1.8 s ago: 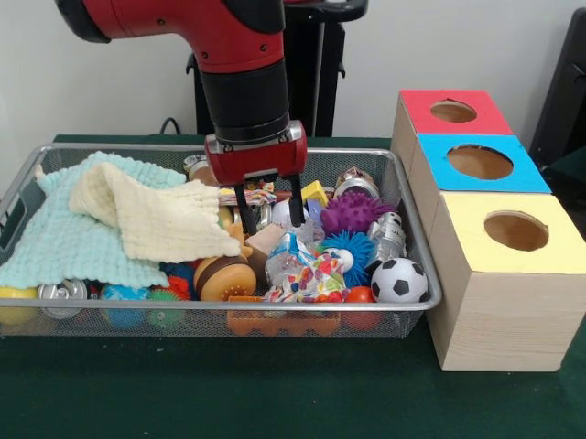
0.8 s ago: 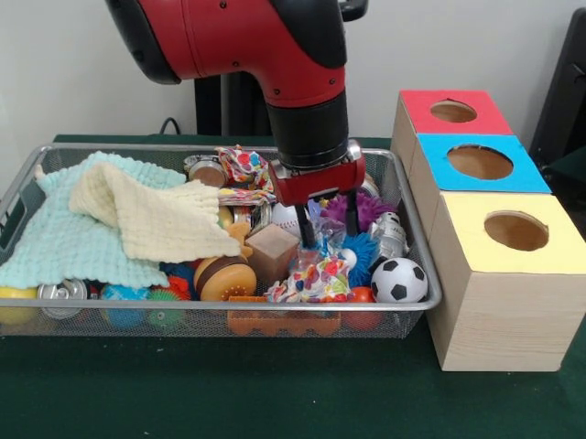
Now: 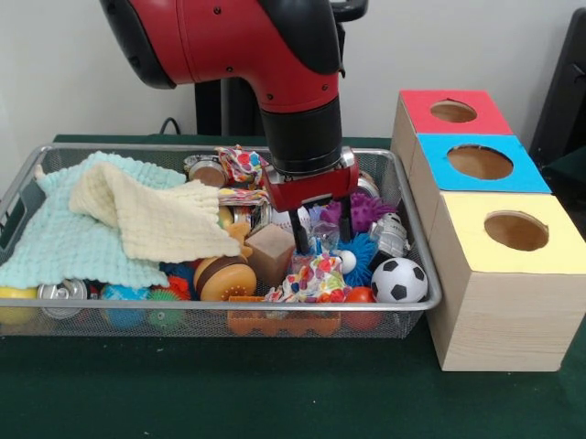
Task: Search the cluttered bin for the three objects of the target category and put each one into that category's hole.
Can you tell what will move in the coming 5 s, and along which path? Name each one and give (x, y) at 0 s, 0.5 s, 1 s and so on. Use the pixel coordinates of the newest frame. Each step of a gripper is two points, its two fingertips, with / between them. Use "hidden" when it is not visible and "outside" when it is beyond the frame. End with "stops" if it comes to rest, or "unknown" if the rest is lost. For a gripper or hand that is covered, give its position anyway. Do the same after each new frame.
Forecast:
crushed clear plastic bottle: (317, 246) (315, 247) (315, 248) (314, 249) (313, 247) (312, 247) (312, 247) (311, 248) (308, 249) (306, 250) (302, 251)
gripper: (337, 243)/(305, 252) (335, 245)/(303, 254) (315, 252)/(310, 253) (309, 254)/(309, 254) (307, 252)/(307, 252) (326, 248)/(296, 256) (327, 248)/(295, 256) (326, 251)/(295, 258) (322, 257)/(291, 264) (319, 259)/(288, 266) (292, 269)/(292, 269)

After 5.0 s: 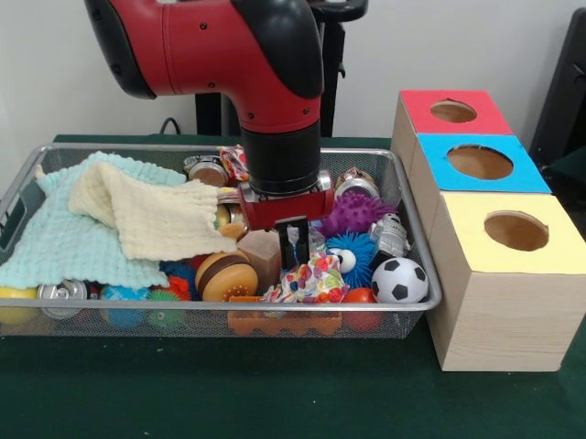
crushed clear plastic bottle: (301, 252) (301, 252) (301, 250) (302, 247) (306, 243) (315, 236) (330, 226) (348, 217) (369, 206) (393, 180) (405, 157)
gripper: (294, 268)/(294, 268) (291, 269)/(291, 269) (291, 267)/(291, 267) (292, 265)/(292, 265) (297, 262)/(297, 262) (304, 252)/(304, 252) (320, 233)/(320, 233) (337, 219)/(337, 219) (357, 209)/(357, 209) (384, 177)/(384, 177) (396, 156)/(396, 156)

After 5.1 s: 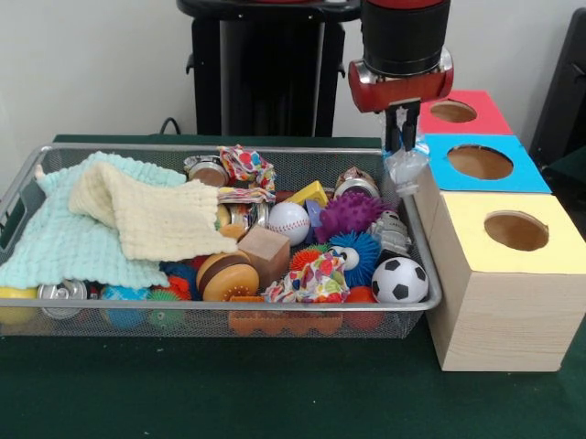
crushed clear plastic bottle: (405, 154) (426, 136) (444, 123) (481, 111) (502, 104) (509, 102) (517, 100) (516, 100) (508, 101) (484, 113) (472, 150)
gripper: (395, 151)/(395, 151) (412, 135)/(412, 135) (437, 121)/(437, 121) (473, 110)/(473, 110) (495, 101)/(495, 101) (500, 99)/(500, 99) (509, 98)/(509, 98) (508, 97)/(508, 97) (501, 98)/(501, 98) (470, 104)/(470, 104) (477, 107)/(442, 106)

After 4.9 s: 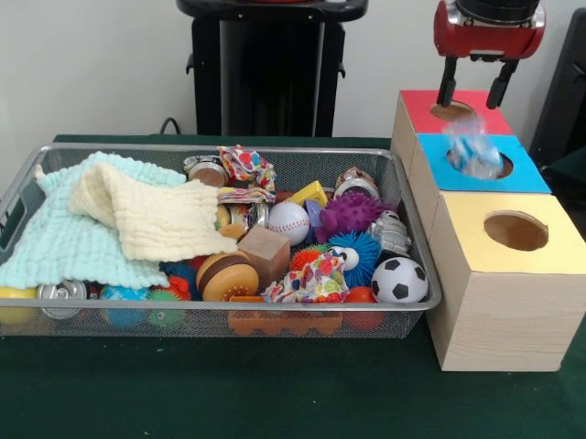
silver toy robot: (391, 236) (391, 236) (391, 236) (391, 236) (391, 236) (391, 236) (391, 236) (391, 237) (385, 236) (379, 234) (380, 232)
gripper: (478, 107)/(444, 106) (475, 106)/(440, 106) (475, 106)/(441, 106) (454, 114)/(418, 113) (400, 140)/(364, 137) (391, 146)/(356, 144) (392, 161)/(358, 160) (399, 200)/(366, 198) (375, 234)/(345, 233) (372, 247)/(343, 248) (373, 247)/(343, 250)

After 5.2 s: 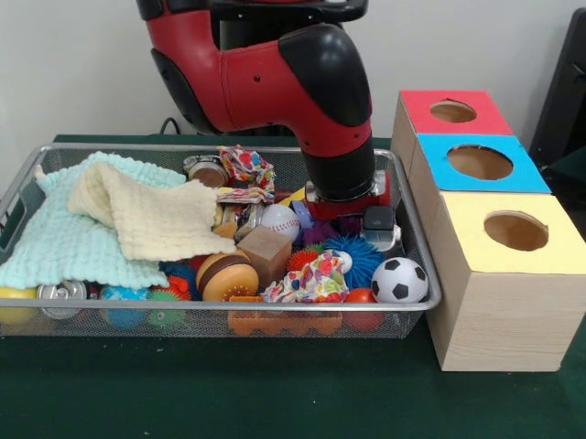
silver toy robot: (380, 231) (392, 239) stops
gripper: (373, 246)/(344, 249) (383, 224)/(352, 228) (388, 181)/(355, 183) (367, 178)/(333, 179) (315, 188)/(283, 188) (267, 195)/(236, 194) (258, 199)/(229, 199) (262, 205)/(233, 205) (269, 191)/(239, 192) (270, 170)/(239, 171) (266, 178)/(234, 180)

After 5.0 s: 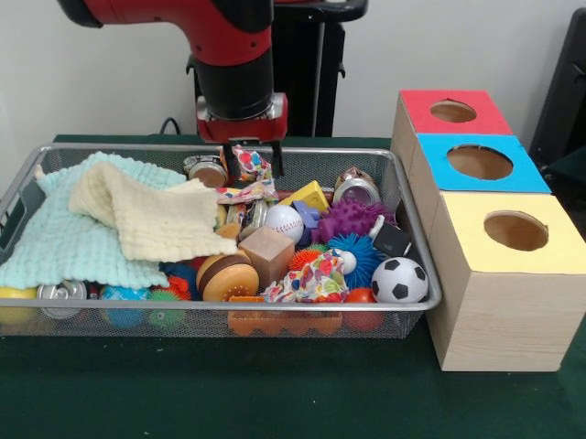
crumpled polka-dot paper: (309, 281) (309, 281) (309, 281) (309, 281) (309, 281) (309, 281) (309, 281) (309, 281) (309, 281) (274, 263) (288, 268)
long orange toy brick: (285, 316) (285, 316) (285, 316) (285, 316) (285, 316) (285, 316) (285, 316) (285, 316) (285, 316) (281, 301) (301, 303)
gripper: (267, 177)/(236, 178) (243, 203)/(213, 204) (239, 217)/(209, 218) (239, 221)/(209, 222) (236, 204)/(206, 206) (238, 181)/(205, 182) (262, 193)/(226, 194) (241, 236)/(204, 237) (220, 279)/(182, 280) (212, 312)/(176, 313) (222, 330)/(187, 332)

